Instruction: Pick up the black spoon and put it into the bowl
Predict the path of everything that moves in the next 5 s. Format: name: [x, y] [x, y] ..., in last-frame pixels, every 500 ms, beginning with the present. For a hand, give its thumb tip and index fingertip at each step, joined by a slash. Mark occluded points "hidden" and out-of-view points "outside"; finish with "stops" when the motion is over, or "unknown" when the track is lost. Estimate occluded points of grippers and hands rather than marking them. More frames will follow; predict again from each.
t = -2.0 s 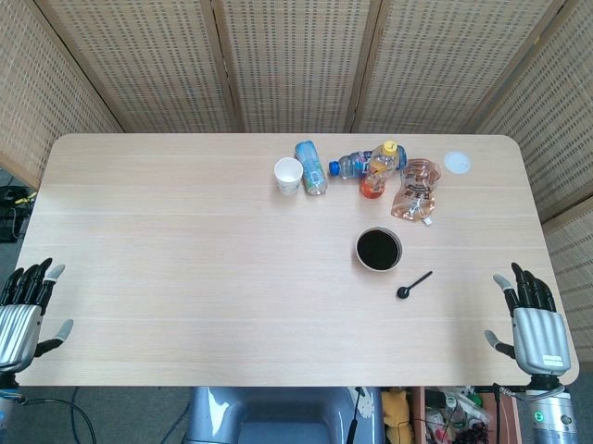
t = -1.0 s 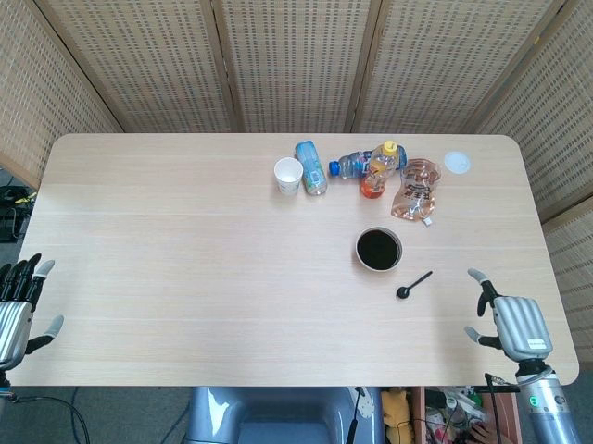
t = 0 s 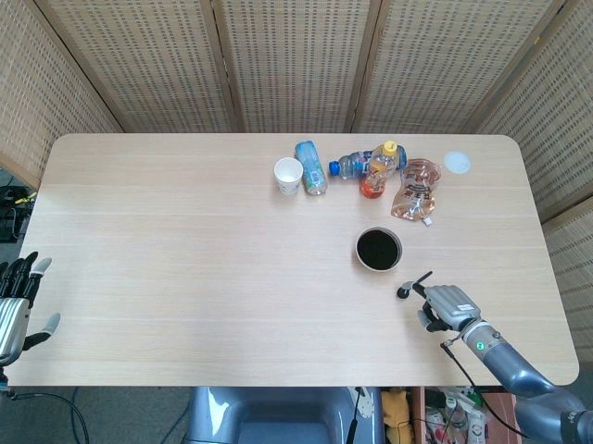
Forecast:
black spoon: [413, 286] [413, 286] [413, 285] [410, 284] [404, 285] [407, 290] [416, 293] [416, 293] [420, 296] stops
right robot hand: [420, 313]/[404, 286] [417, 314]/[400, 290] [415, 315]/[398, 292] [414, 317]/[399, 294] [424, 321]/[410, 296] [438, 322]/[426, 297] [450, 322]/[438, 296] [446, 323]/[434, 297] [450, 323]/[438, 298] [452, 319]/[440, 295] [446, 315]/[435, 293]

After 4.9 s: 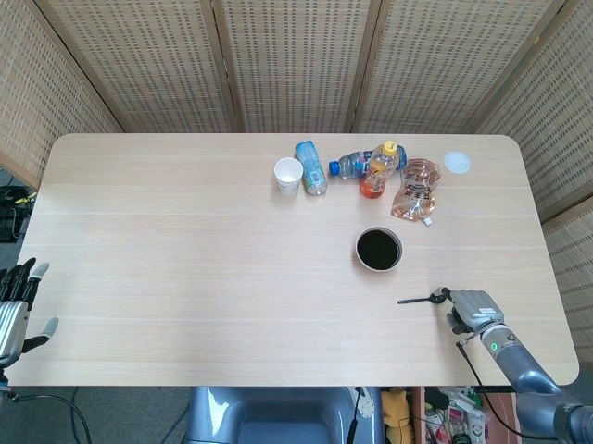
black spoon: [423, 299] [423, 299] [423, 299] [423, 299] [423, 299] [423, 299] [423, 298] [422, 296] [422, 292] [424, 291] [406, 281]
left robot hand: [56, 319]/[47, 265] [51, 317]/[42, 263] [47, 314]/[38, 260] [46, 314]/[36, 259] [44, 315]/[33, 261] stops
right robot hand: [448, 315]/[435, 293] [437, 313]/[433, 290] [424, 304]/[417, 285] [413, 303]/[408, 290] [409, 303]/[404, 293] [408, 302]/[404, 295] [408, 302]/[405, 297] [408, 302]/[405, 297] [409, 302]/[406, 296] [410, 301]/[406, 296] [393, 291]/[389, 284]

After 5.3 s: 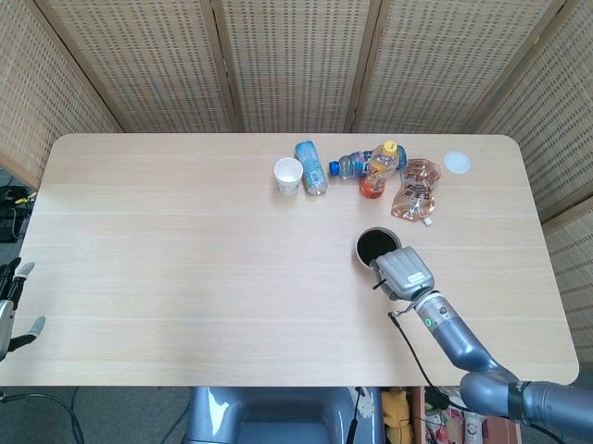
black spoon: [395, 276] [370, 272] [367, 262] [372, 255] [371, 245] [370, 250] [373, 248] [369, 255] [371, 250] [370, 252] [371, 257]
left robot hand: [44, 318]/[33, 264] [38, 319]/[26, 265] [37, 318]/[25, 264] [35, 319]/[24, 265] [33, 321]/[20, 266] stops
right robot hand: [383, 285]/[378, 277] [359, 279]/[353, 272] [356, 267]/[351, 260] [362, 261]/[358, 253] [360, 250]/[357, 242] [360, 255]/[356, 248] [363, 253]/[359, 246] [359, 260]/[354, 253] [361, 256]/[357, 249] [361, 257]/[356, 250] [362, 262]/[356, 250]

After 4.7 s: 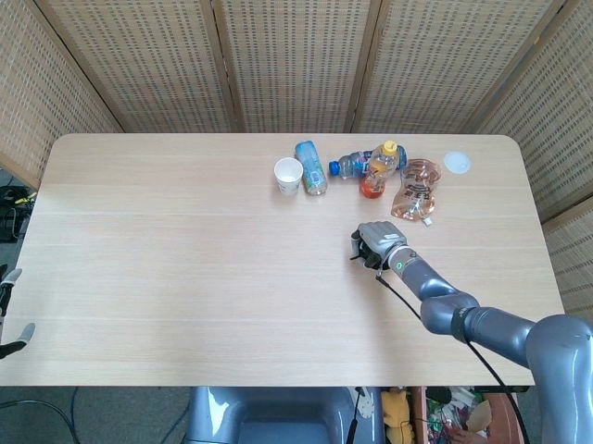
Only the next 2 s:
left robot hand: [33, 325]/[20, 270] [33, 325]/[20, 270] [35, 321]/[22, 267] [41, 320]/[29, 266] [49, 321]/[38, 267]
right robot hand: [359, 260]/[355, 253] [364, 263]/[357, 248] [388, 260]/[382, 229] [421, 268]/[419, 224] [449, 284]/[452, 233]

